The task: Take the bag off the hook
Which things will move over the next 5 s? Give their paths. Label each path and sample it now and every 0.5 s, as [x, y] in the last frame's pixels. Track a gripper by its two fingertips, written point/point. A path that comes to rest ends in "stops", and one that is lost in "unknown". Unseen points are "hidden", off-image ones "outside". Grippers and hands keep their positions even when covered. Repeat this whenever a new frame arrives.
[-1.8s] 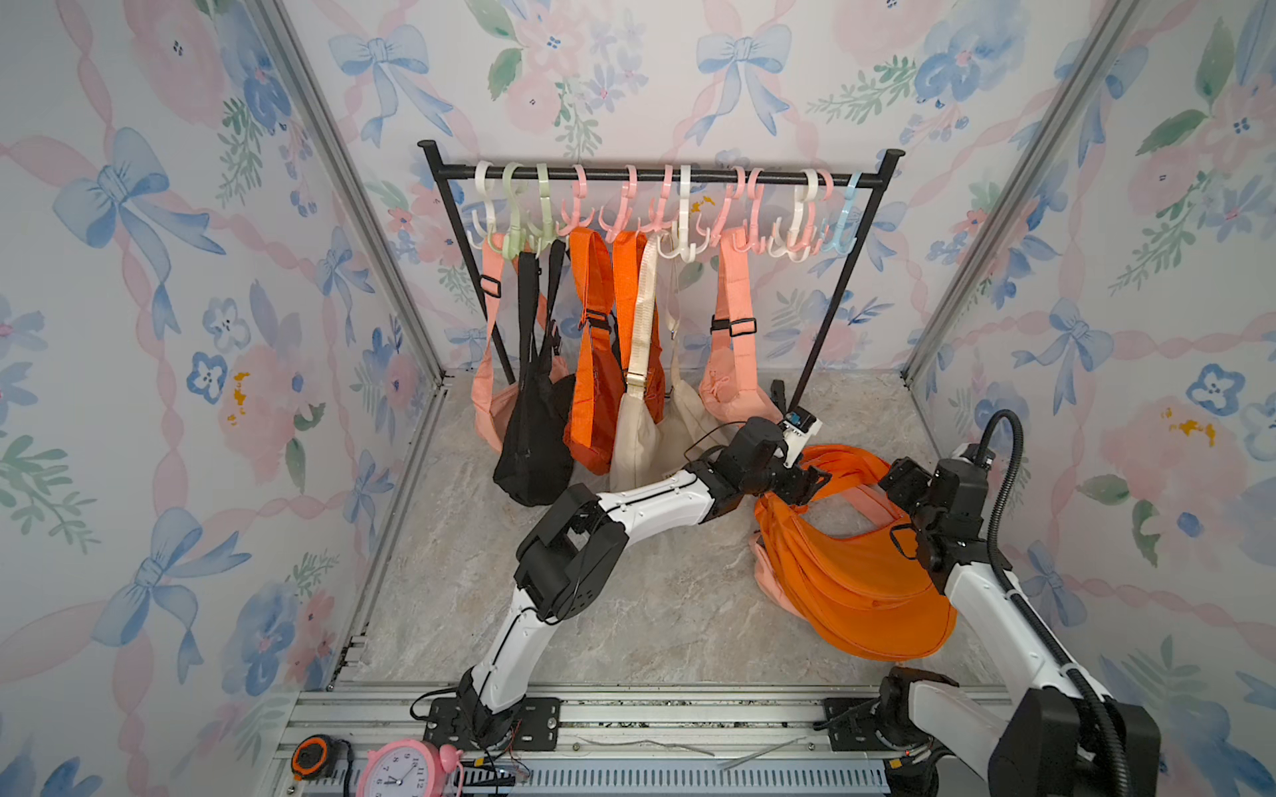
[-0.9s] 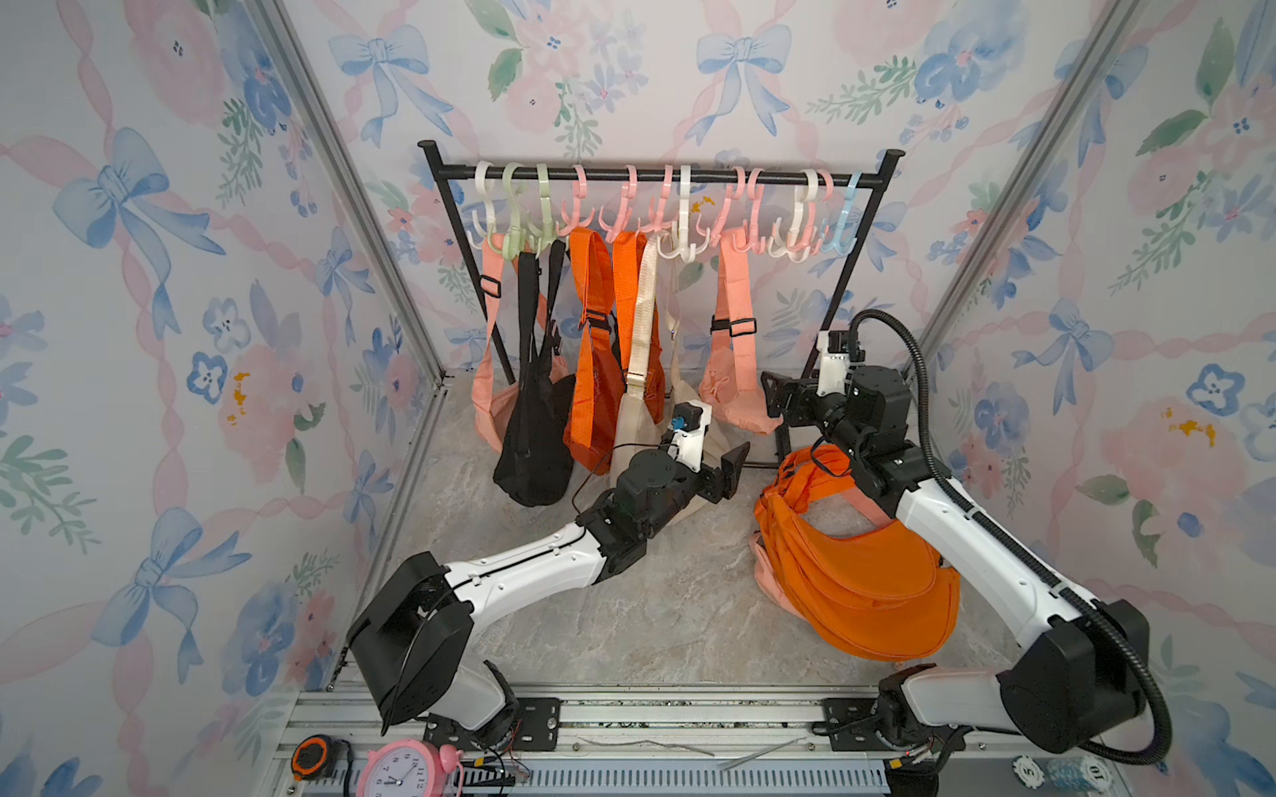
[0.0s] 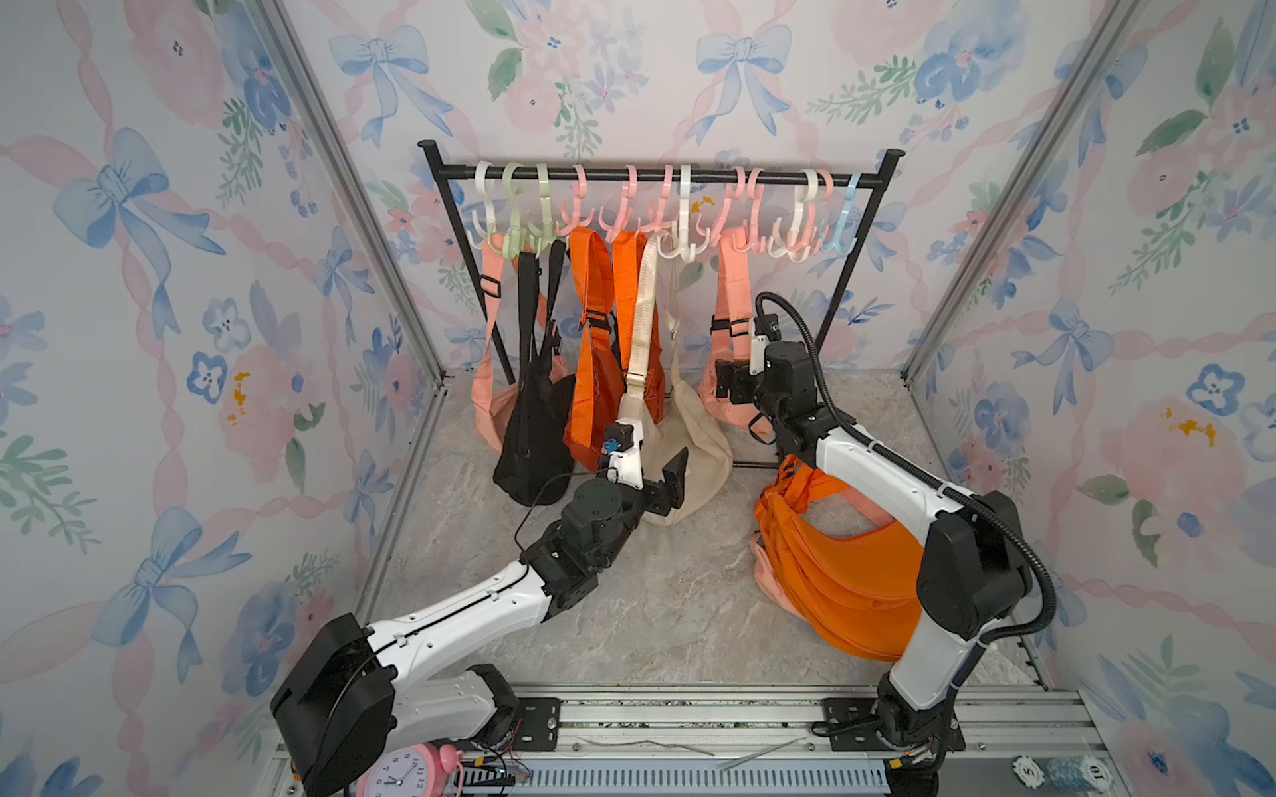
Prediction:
pink sling bag: [734, 353] [742, 347] [758, 355] [741, 362] [729, 367] [723, 367] [734, 355] [736, 359] [734, 370] [716, 385] [706, 393]
left gripper: [688, 448]/[674, 460] [708, 414]/[692, 428] [726, 359]/[712, 371] [732, 345]/[713, 356] [730, 337]/[709, 347] [715, 337]/[698, 347] [732, 369]/[718, 377] [742, 377]/[732, 381] [728, 372]/[720, 372] [706, 367]/[700, 367] [692, 363]/[684, 363]
right gripper: [720, 395]/[718, 363] [764, 395]/[768, 361] [788, 400]/[792, 371] [753, 420]/[745, 382] [725, 436]/[709, 393] [709, 445]/[688, 402] [762, 418]/[752, 373] [792, 406]/[784, 365] [785, 395]/[774, 353] [762, 373]/[744, 333] [754, 337]/[736, 297]

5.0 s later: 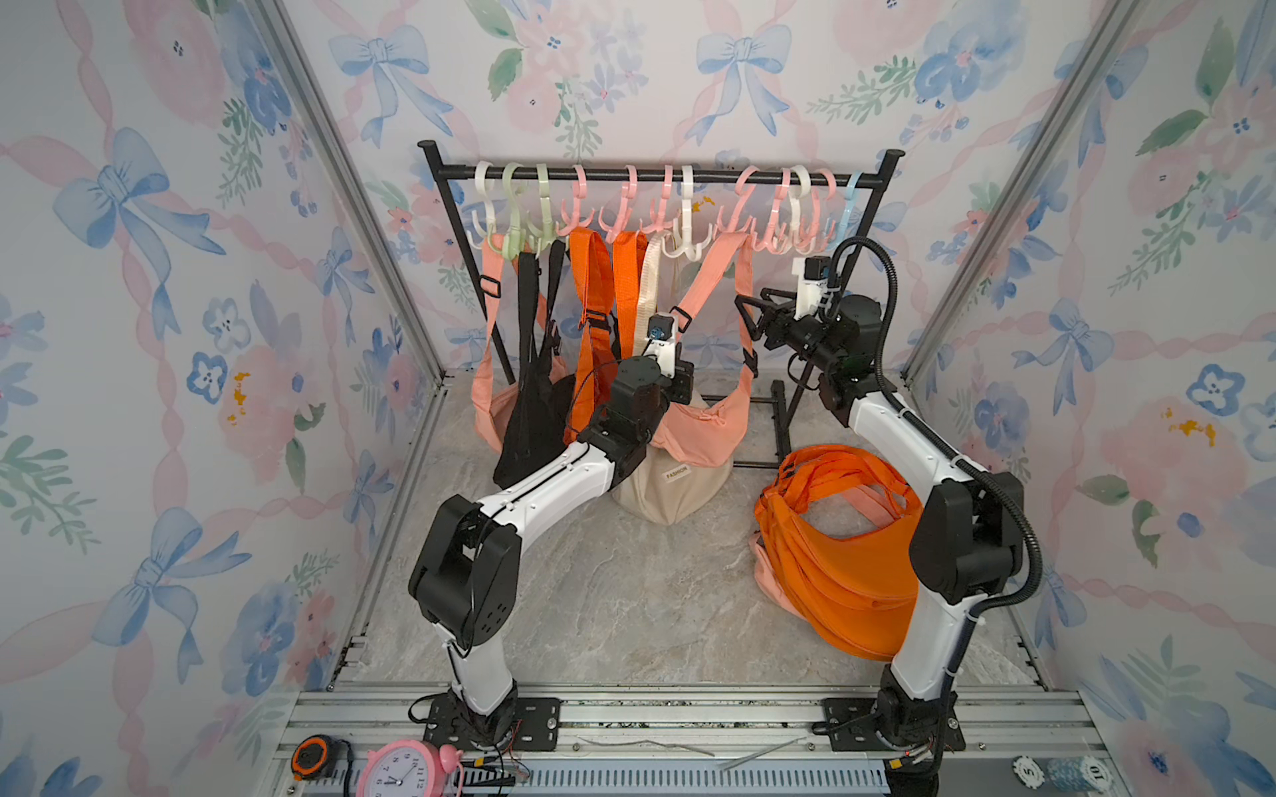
pink sling bag: [706, 393] [700, 395] [700, 395] [701, 388] [708, 380] [726, 391] [770, 424] [837, 466] [887, 512] [879, 553] [862, 560]
left gripper: [692, 363]/[684, 363] [680, 359]/[672, 359] [682, 360]/[674, 359] [682, 334]/[675, 333] [682, 320]/[676, 320] [695, 327]/[689, 327] [733, 351]/[726, 351] [800, 389]/[792, 389] [854, 433]/[846, 433] [845, 476]/[837, 476] [810, 484]/[804, 484]
right gripper: [754, 337]/[736, 297] [744, 327]/[726, 293] [725, 309]/[717, 295] [727, 294]/[722, 285] [739, 281]/[735, 273] [772, 284]/[771, 276] [842, 307]/[844, 299] [948, 339]/[954, 331] [1028, 378]/[1038, 371] [994, 414]/[1002, 409] [929, 427]/[937, 421]

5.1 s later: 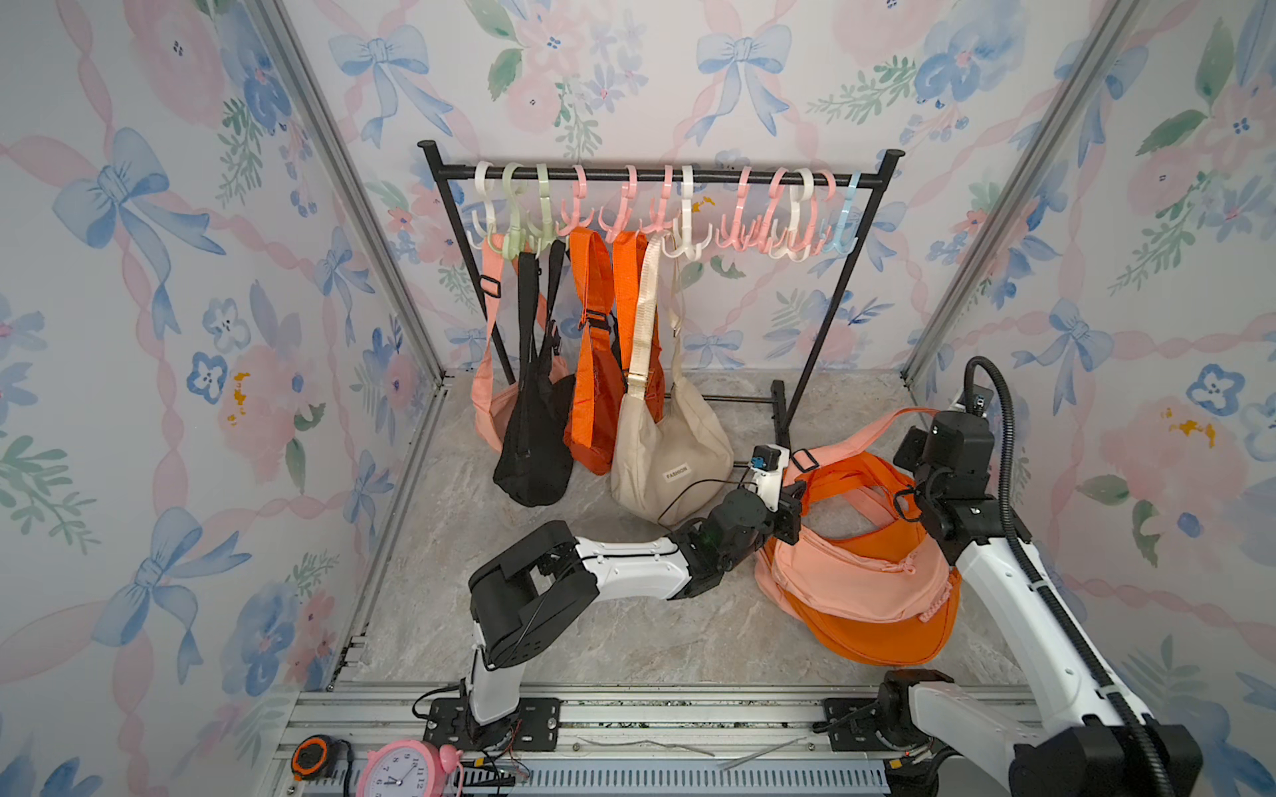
left gripper: [803, 484]/[797, 484] [811, 500]/[803, 500] [815, 504]/[800, 500] [811, 498]/[793, 494] [796, 463]/[778, 462] [725, 396]/[708, 402] [679, 348]/[662, 355] [672, 330]/[655, 334] stops
right gripper: [917, 428]/[925, 422] [891, 436]/[899, 428] [867, 454]/[883, 430] [863, 456]/[880, 430] [854, 449]/[868, 420] [812, 426]/[816, 390] [771, 409]/[761, 368] [750, 402]/[733, 358] [742, 400]/[722, 356] [735, 398]/[713, 355] [731, 398]/[709, 356]

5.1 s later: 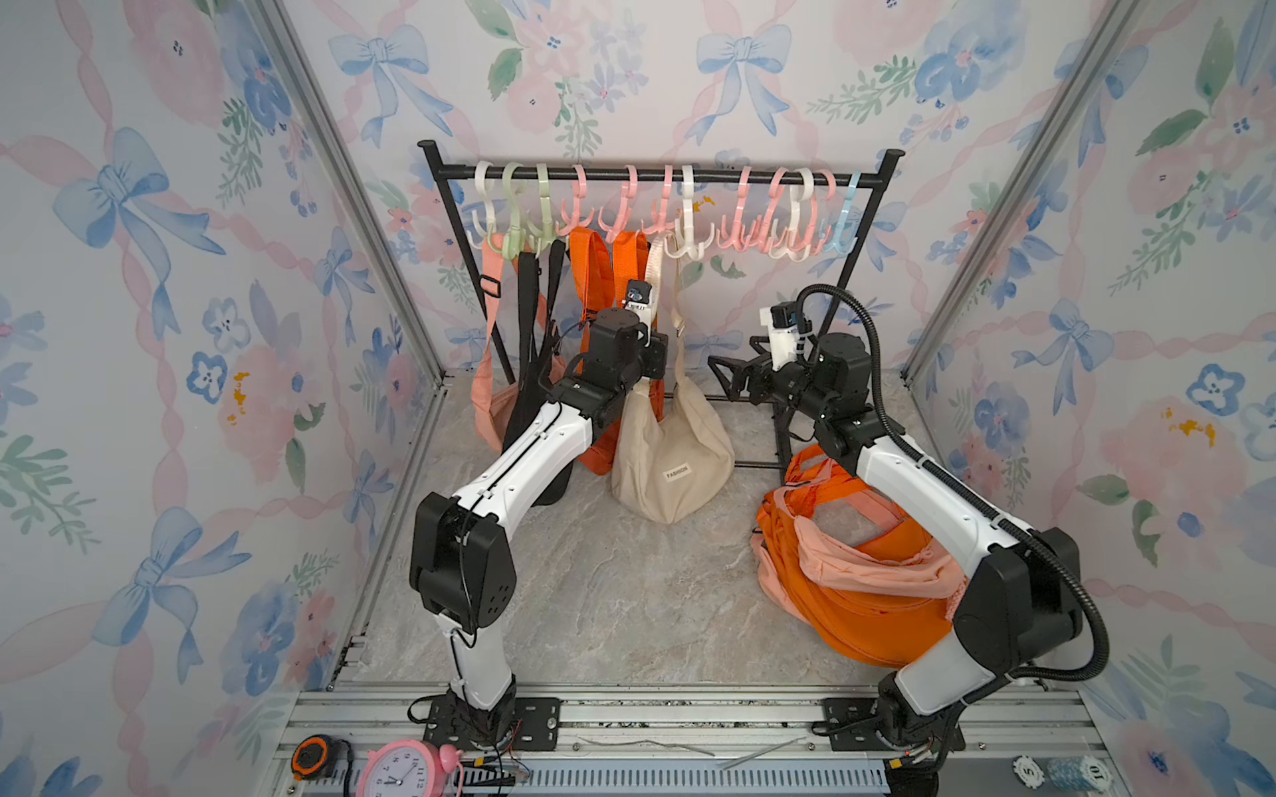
cream shoulder bag: [666, 430] [667, 427] [665, 424] [664, 424] [664, 424] [660, 421] [654, 420] [647, 423] [639, 428] [630, 428] [616, 428]
left gripper: [664, 335]/[658, 335] [654, 333]/[648, 333] [644, 333]/[638, 333] [638, 333]/[632, 333] [636, 333]/[630, 333] [636, 316]/[630, 316] [632, 302]/[626, 302] [625, 298]/[619, 298] [611, 300]/[605, 300] [601, 292]/[595, 292] [593, 277]/[585, 277]
right gripper: [730, 398]/[708, 357] [707, 380]/[683, 340] [689, 354]/[666, 313] [684, 339]/[662, 298] [680, 311]/[668, 287] [678, 293]/[673, 284] [676, 291]/[672, 283] [673, 291]/[669, 283] [673, 288]/[669, 280] [683, 281]/[680, 273] [698, 270]/[696, 262]

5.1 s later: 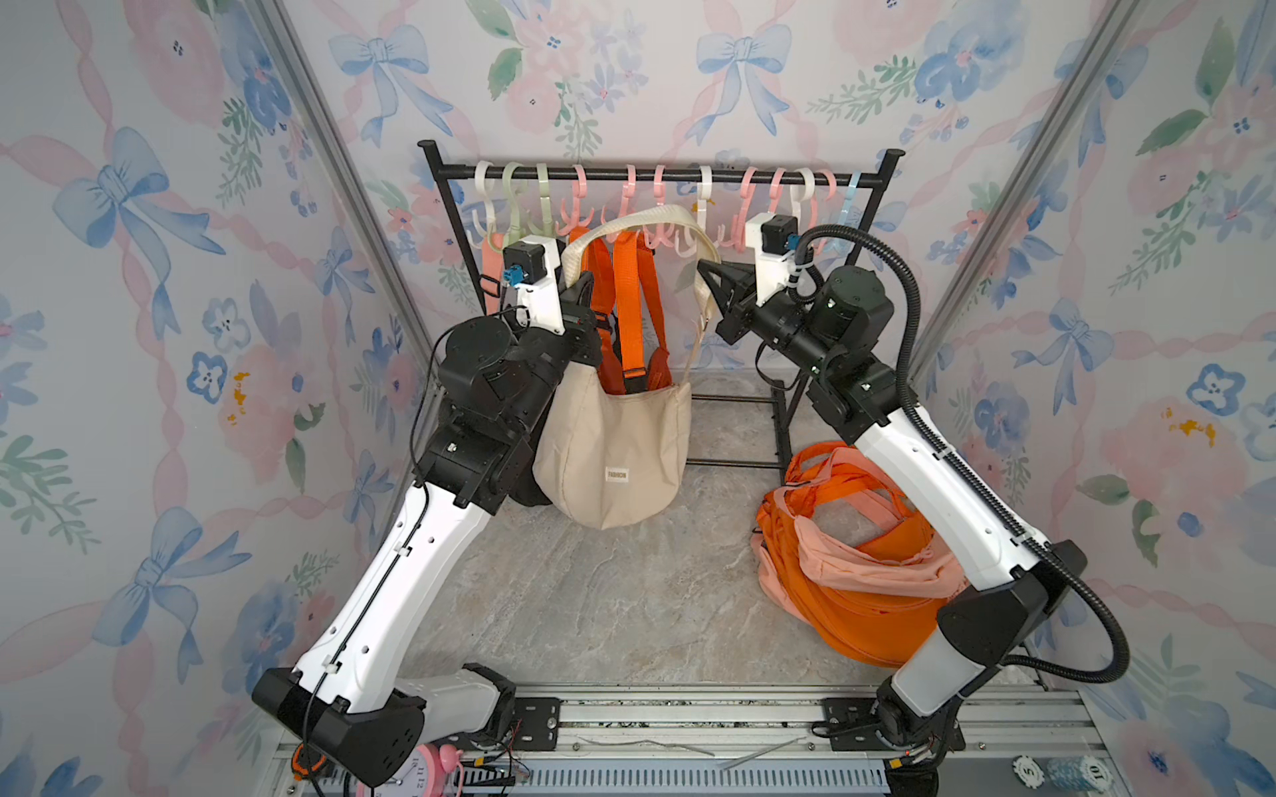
cream shoulder bag: [614, 428] [702, 399] [824, 428] [924, 474] [953, 535] [928, 531] [903, 527] [896, 517] [891, 509] stops
left gripper: [592, 275]/[584, 275] [650, 261]/[642, 261] [749, 297]/[739, 294] [848, 348]/[838, 344] [884, 391]/[875, 387] [846, 406]/[839, 402] [809, 420]/[802, 417] [805, 435]/[795, 430] [802, 444]/[788, 438] [777, 423]/[759, 424] [729, 381]/[710, 394]
right gripper: [700, 269]/[698, 261] [821, 209]/[826, 200] [1024, 210]/[1041, 199] [1168, 258]/[1191, 246] [1133, 315]/[1150, 307] [1033, 350]/[1046, 342] [932, 386]/[943, 378] [898, 411]/[914, 394] [885, 419]/[905, 393] [857, 405]/[870, 373] [807, 392]/[805, 350]

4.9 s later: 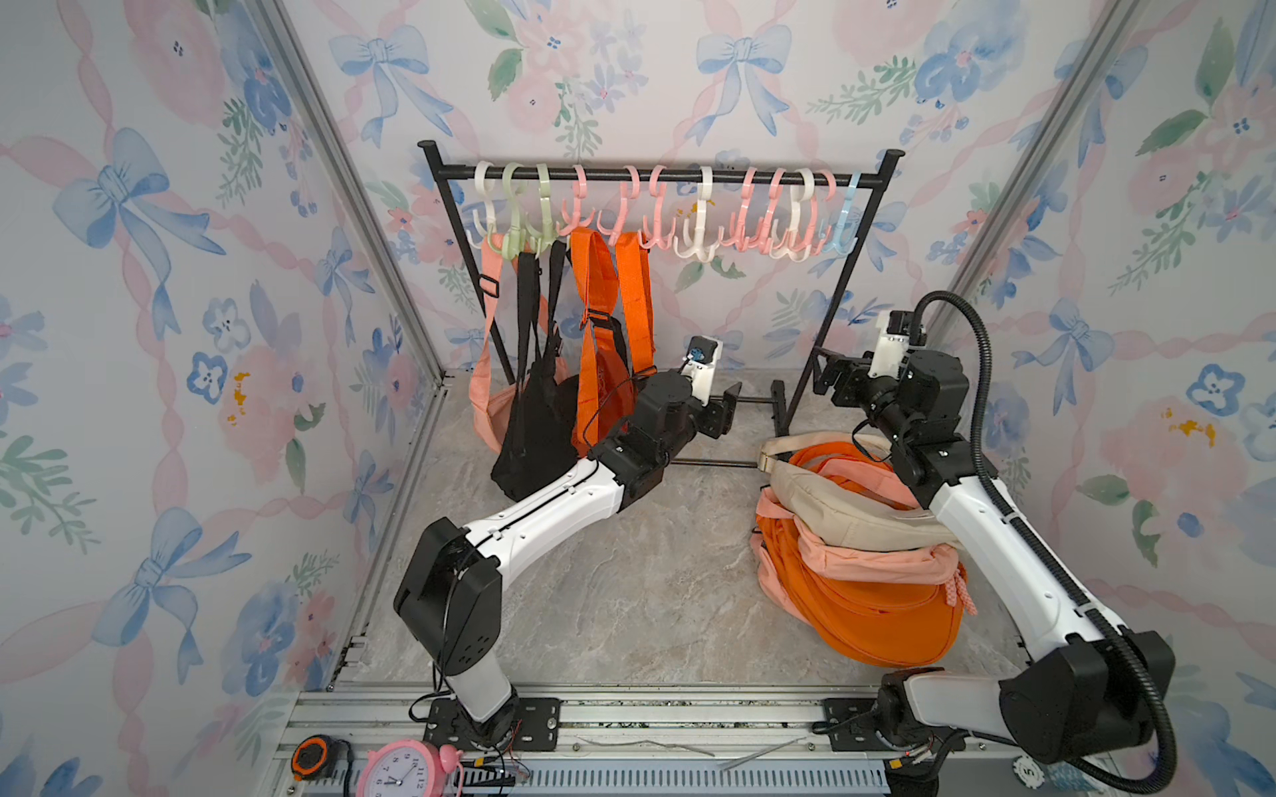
left gripper: [740, 385]/[720, 398] [678, 357]/[663, 367] [656, 334]/[640, 343] [663, 322]/[649, 329] [657, 325]/[649, 327] [639, 315]/[631, 317] [627, 314]/[619, 315] [615, 318]/[607, 318] [606, 325]/[598, 325] [605, 317]/[597, 317] [608, 299]/[600, 299]
right gripper: [815, 391]/[815, 349] [766, 399]/[753, 356] [742, 405]/[722, 363] [733, 406]/[713, 365] [719, 399]/[698, 361] [693, 370]/[671, 331] [671, 345]/[651, 311] [650, 322]/[637, 298] [641, 310]/[637, 302] stops

